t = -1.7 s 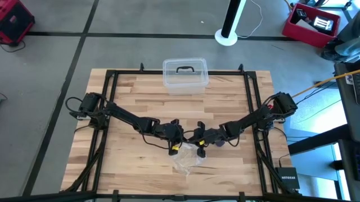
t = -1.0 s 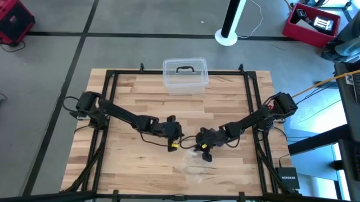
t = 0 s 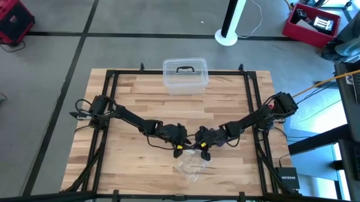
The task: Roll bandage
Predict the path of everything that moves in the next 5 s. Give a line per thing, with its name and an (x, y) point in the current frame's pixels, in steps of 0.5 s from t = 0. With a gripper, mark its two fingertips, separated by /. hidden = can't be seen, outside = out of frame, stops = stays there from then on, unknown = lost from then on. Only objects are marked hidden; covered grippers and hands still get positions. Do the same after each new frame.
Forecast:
clear plastic bag: (192, 163) (192, 161) (188, 158) (180, 153) (182, 154) stops
robot's left gripper: (191, 144)/(191, 148) (191, 144)/(191, 144) (187, 139)/(187, 139) (180, 131)/(180, 131) (182, 137)/(182, 137) stops
robot's right gripper: (192, 148)/(192, 147) (192, 148)/(193, 146) (193, 148)/(193, 146) (195, 150)/(195, 149) (192, 148)/(191, 142) (192, 152)/(191, 142) (191, 148)/(191, 139) (191, 150)/(191, 141) (193, 146)/(193, 137) (189, 152)/(189, 143) (190, 147)/(190, 138)

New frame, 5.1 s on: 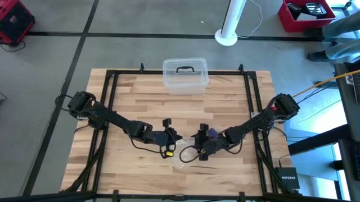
clear plastic bag: (183, 153) (184, 148) (184, 150) (184, 149) (186, 145) (189, 135) (192, 134) (194, 139) (194, 140) (191, 141) (190, 141)
robot's left gripper: (182, 137)/(182, 137) (182, 133)/(182, 133) (182, 134)/(182, 134) (183, 134)/(183, 134) (183, 133)/(183, 133) (180, 120)/(180, 120) (185, 134)/(185, 134) (186, 133)/(186, 133) (187, 132)/(189, 137) (178, 125)/(179, 132) (171, 130)/(172, 136)
robot's right gripper: (191, 146)/(191, 137) (191, 152)/(191, 143) (189, 150)/(187, 142) (188, 141)/(188, 140) (192, 144)/(192, 144) (199, 133)/(201, 127) (193, 138)/(197, 130) stops

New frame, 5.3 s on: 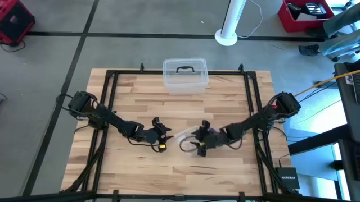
clear plastic bag: (190, 141) (189, 141) (192, 139) (198, 138) (204, 139) (203, 139) (202, 139) (201, 140) (201, 143) (198, 144) (197, 145)
robot's left gripper: (172, 130)/(173, 136) (171, 132)/(173, 137) (171, 132)/(173, 137) (180, 135)/(181, 141) (190, 133)/(191, 140) (192, 134)/(193, 139) (193, 137)/(193, 137) (183, 140)/(183, 140) (177, 136)/(177, 136) (180, 134)/(181, 139) (185, 143)/(186, 149)
robot's right gripper: (190, 142)/(192, 134) (190, 141)/(192, 134) (192, 136)/(192, 136) (194, 137)/(194, 137) (196, 135)/(196, 135) (196, 135)/(196, 135) (196, 134)/(196, 134) (197, 131)/(197, 131) (198, 138)/(198, 138) (194, 142)/(194, 141) (193, 145)/(193, 145)

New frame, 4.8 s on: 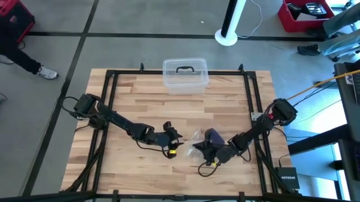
clear plastic bag: (197, 145) (197, 145) (197, 145) (197, 146) (196, 148) (194, 151) (194, 153) (190, 147) (186, 139) stops
robot's left gripper: (183, 137)/(184, 143) (185, 141)/(186, 147) (190, 146)/(189, 152) (192, 144)/(191, 150) (190, 147)/(190, 147) (185, 147)/(185, 147) (184, 146)/(184, 146) (182, 139)/(182, 141) (179, 130)/(181, 136) (180, 130)/(182, 134) (179, 130)/(179, 130)
robot's right gripper: (193, 145)/(193, 145) (193, 146)/(193, 146) (193, 147)/(193, 147) (191, 145)/(191, 145) (190, 145)/(190, 145) (194, 150)/(194, 150) (197, 152)/(197, 152) (191, 140)/(191, 139) (191, 134)/(191, 133) (190, 134)/(190, 134) (189, 136)/(190, 134)

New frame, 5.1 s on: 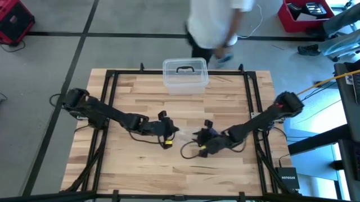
robot's left gripper: (179, 129)/(179, 129) (177, 131)/(177, 131) (178, 133)/(178, 133) (179, 133)/(179, 133) (178, 126)/(178, 129) (190, 126)/(190, 133) (197, 123)/(197, 129) (197, 125)/(198, 129) (195, 127)/(195, 127) (190, 128)/(190, 129) (176, 129)/(176, 130)
robot's right gripper: (192, 139)/(193, 134) (210, 143)/(210, 133) (204, 137)/(204, 131) (202, 137)/(201, 134) (201, 133)/(201, 133) (196, 128)/(196, 128) (195, 128)/(195, 128) (195, 128)/(195, 128) (194, 128)/(195, 128) (194, 130)/(194, 130) (192, 130)/(192, 130)

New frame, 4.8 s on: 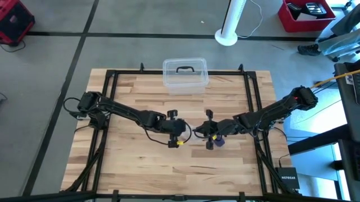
clear plastic bag: (190, 134) (187, 133) (185, 132) (186, 132) (187, 131) (188, 130) (188, 128) (189, 128) (189, 128) (188, 127) (186, 127)
robot's left gripper: (182, 128)/(182, 130) (172, 130)/(172, 131) (175, 120)/(175, 126) (180, 118)/(180, 124) (182, 121)/(181, 127) (183, 121)/(182, 127) (180, 119)/(179, 125) (181, 118)/(180, 124) (184, 117)/(184, 123) (186, 121)/(184, 126) (183, 124)/(183, 124)

